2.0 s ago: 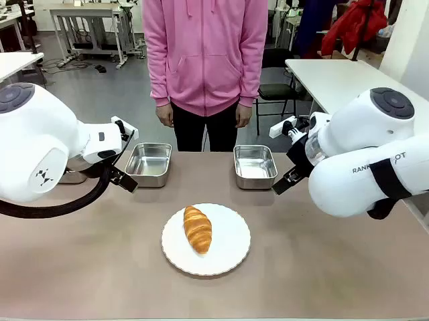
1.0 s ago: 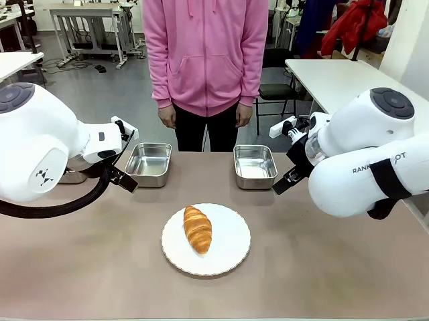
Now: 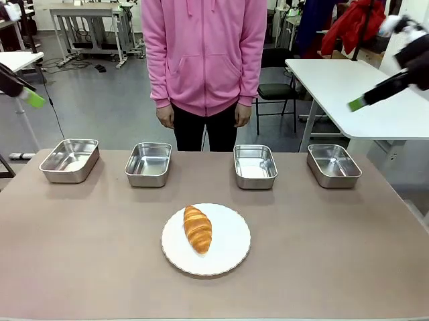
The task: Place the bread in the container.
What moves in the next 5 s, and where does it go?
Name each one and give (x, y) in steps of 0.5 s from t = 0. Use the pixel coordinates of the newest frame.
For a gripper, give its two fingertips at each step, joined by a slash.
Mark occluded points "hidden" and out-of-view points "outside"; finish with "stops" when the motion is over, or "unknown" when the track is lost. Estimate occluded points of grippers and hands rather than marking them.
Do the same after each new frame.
robot's left gripper: (48, 108)/(41, 97) (13, 102)/(20, 87) (17, 102)/(22, 88) (6, 73)/(10, 62) outside/(1, 40) outside/(4, 37) stops
robot's right gripper: (363, 102)/(345, 110) (383, 100)/(374, 103) (383, 94)/(372, 97) (389, 74)/(382, 76) (407, 65)/(402, 65) stops

